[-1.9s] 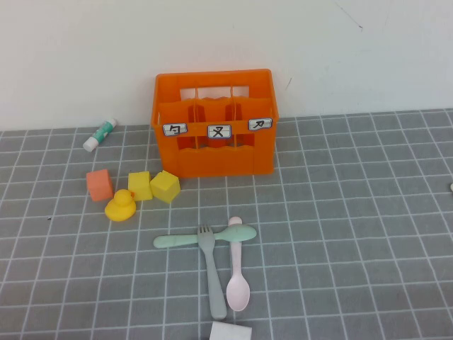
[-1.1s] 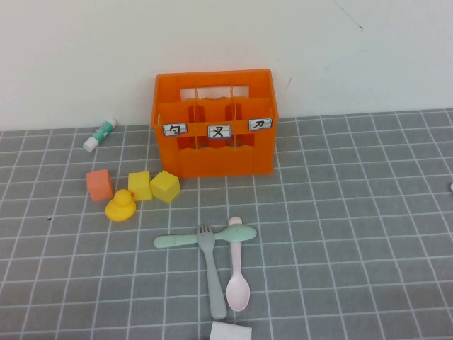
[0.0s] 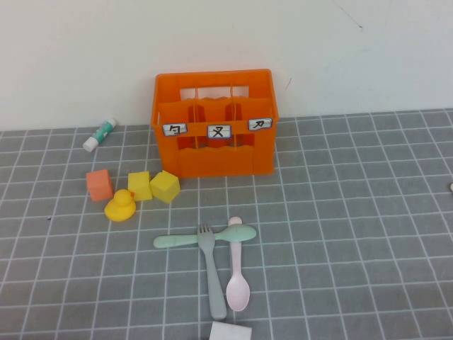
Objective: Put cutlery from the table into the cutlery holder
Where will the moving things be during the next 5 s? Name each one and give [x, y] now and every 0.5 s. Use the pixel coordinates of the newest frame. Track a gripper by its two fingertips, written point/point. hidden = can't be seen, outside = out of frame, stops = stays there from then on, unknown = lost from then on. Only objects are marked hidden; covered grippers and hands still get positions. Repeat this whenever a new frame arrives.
grey fork: [212, 272] [212, 272] [212, 272] [212, 272] [212, 272] [212, 272] [212, 272] [212, 272] [206, 273] [200, 275] [194, 277]
mint green spoon: [205, 237] [205, 237] [205, 237] [205, 237] [205, 237] [205, 237] [205, 237] [205, 238] [199, 239] [191, 241] [185, 243]
pink spoon: [237, 264] [237, 264] [237, 264] [237, 264] [237, 264] [237, 264] [237, 264] [238, 264] [228, 265] [216, 267] [204, 270]
robot's left gripper: outside outside outside [22, 291]/[22, 291] [27, 307]/[27, 307] [135, 286]/[136, 286] [202, 264]/[240, 271] [203, 263]/[241, 266] [202, 274]/[236, 274] [204, 275]/[229, 275] [205, 277]/[218, 279]

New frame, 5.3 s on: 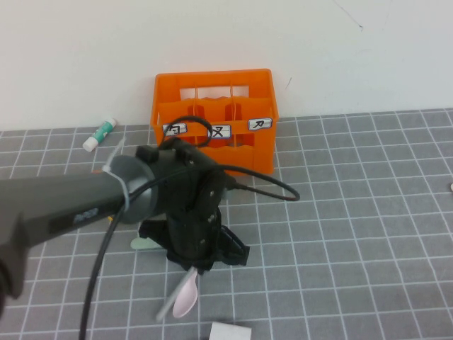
grey fork: [189, 278] [190, 286] [190, 293] [186, 292] [185, 291] [187, 291] [190, 291] [190, 289] [189, 286] stops
pink spoon: [195, 273] [197, 281] [200, 289] stops
robot's left gripper: [200, 278]/[207, 279] [210, 276]/[216, 279] [205, 296]/[214, 301] [190, 285]/[204, 293] [191, 292]/[196, 295] [183, 289]/[202, 302] [196, 296]/[208, 304] [203, 291]/[206, 293] [209, 220]/[209, 220] [193, 279]/[220, 297] [182, 275]/[202, 285]

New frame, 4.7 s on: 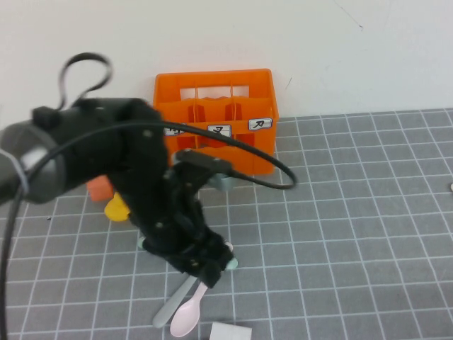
grey fork: [188, 283] [188, 283] [188, 283] [191, 272] [193, 262] [201, 210] [203, 122] [195, 64] [192, 59] [206, 89] [204, 116]
mint green spoon: [188, 252] [188, 252] [188, 252] [196, 255] [204, 258] [209, 259] stops
pink spoon: [202, 290] [202, 290] [202, 290] [206, 292] [210, 294] stops
robot's left gripper: [196, 277]/[221, 289] [191, 258]/[210, 269] [189, 282]/[206, 293] [192, 283]/[208, 293] [208, 293]/[213, 297] [220, 210]/[226, 214] [233, 119]/[240, 122] [205, 84]/[212, 85] [206, 60]/[212, 60] [231, 77]/[237, 77] [212, 99]/[229, 99]

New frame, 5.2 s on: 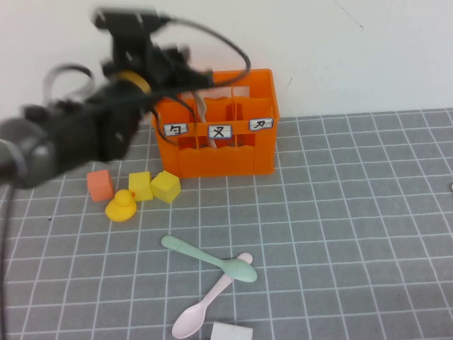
robot's left gripper: [202, 68]/[212, 68] [166, 38]/[167, 38] [100, 137]/[101, 137] [52, 205]/[52, 206] [20, 289]/[20, 289] outside [78, 327]/[78, 327] [141, 270]/[141, 270] [168, 241]/[168, 241] [184, 238]/[186, 243] [194, 234]/[195, 250]

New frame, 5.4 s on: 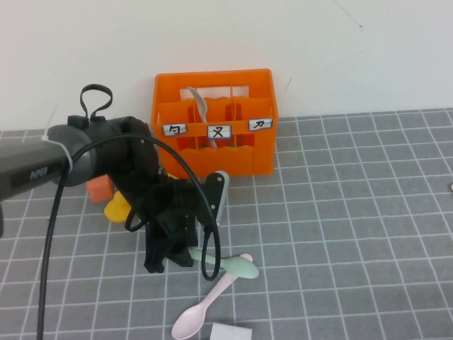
mint green spoon: [210, 259] [210, 259] [210, 259] [210, 260] [215, 231] [210, 176] [183, 140] [157, 103] [170, 106] [182, 109] [195, 113]
robot's left gripper: [208, 257]/[204, 273] [224, 260]/[219, 277] [235, 270]/[231, 287] [233, 276]/[232, 282] [257, 246]/[258, 251] [240, 169]/[243, 174] [200, 106]/[204, 110] [186, 101]/[190, 106] [186, 101]/[190, 106] [205, 106]/[209, 111] [223, 110]/[227, 115]

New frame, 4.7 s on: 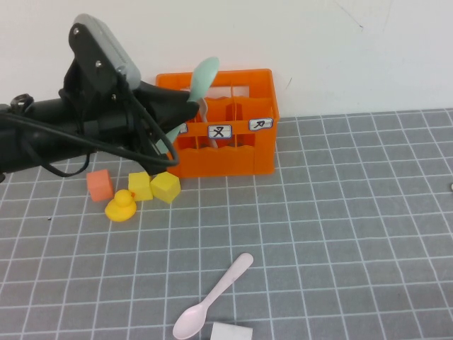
mint green spoon: [187, 110] [195, 112] [198, 111] [203, 125] [172, 141] [120, 87] [116, 51] [141, 50] [158, 60] [171, 99] [179, 132]
robot's left gripper: [214, 109]/[218, 115] [223, 110]/[227, 115] [222, 111]/[227, 114] [237, 126]/[241, 130] [206, 151]/[210, 157] [136, 105]/[143, 106] [173, 31]/[180, 32] [158, 41]/[163, 41] [180, 52]/[185, 53] [186, 78]/[197, 80] [146, 33]/[152, 34]

